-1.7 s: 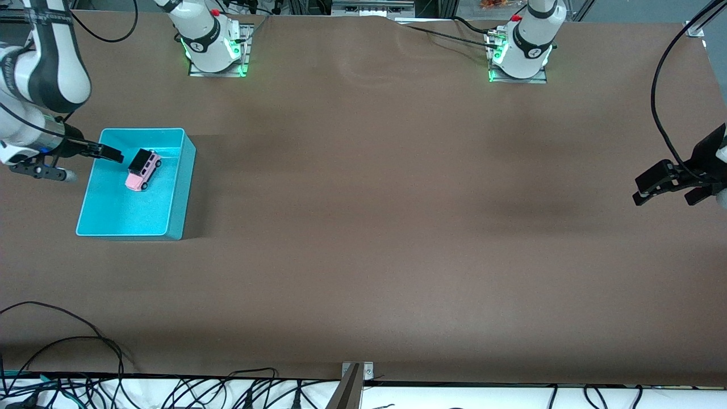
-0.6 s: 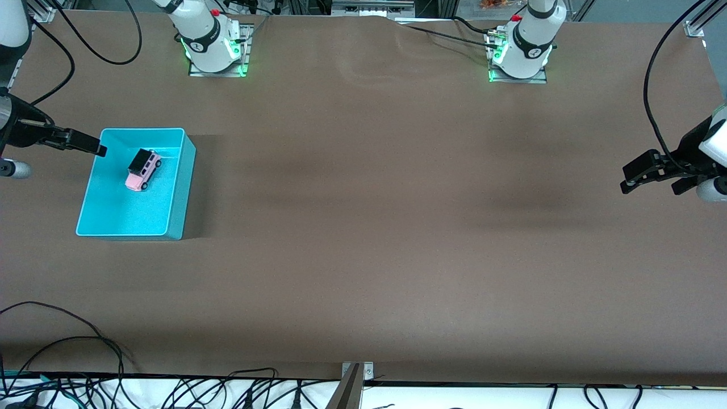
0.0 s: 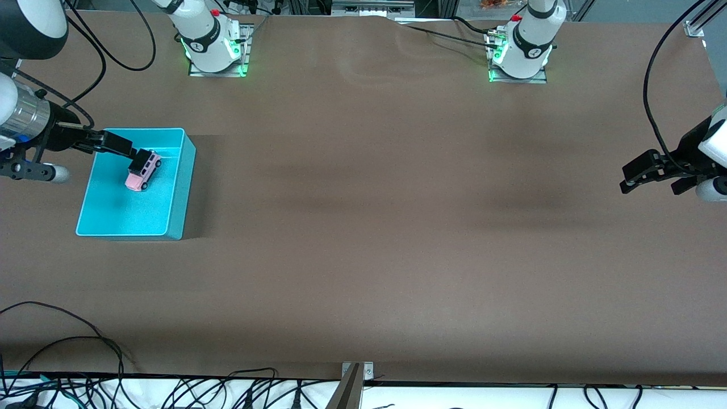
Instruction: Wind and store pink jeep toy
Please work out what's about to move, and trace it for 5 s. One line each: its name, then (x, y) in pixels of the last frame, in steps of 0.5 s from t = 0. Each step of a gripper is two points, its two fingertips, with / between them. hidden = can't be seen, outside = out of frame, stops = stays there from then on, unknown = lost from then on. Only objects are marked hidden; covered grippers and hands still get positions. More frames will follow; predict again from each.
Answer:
robot's left gripper: (624, 188)/(672, 190) (623, 188)/(671, 190) (626, 189)/(673, 190) (625, 188)/(672, 190) (624, 188)/(672, 190) (623, 188)/(671, 190) (623, 188)/(670, 189) (618, 187)/(665, 189) (611, 182)/(659, 186) (625, 180)/(673, 181) (623, 180)/(671, 181)
robot's right gripper: (94, 149)/(133, 154) (85, 152)/(127, 154) (78, 148)/(121, 149) (76, 148)/(119, 149) (73, 150)/(116, 151) (69, 150)/(113, 151) (67, 151)/(110, 152) (62, 150)/(105, 152) stops

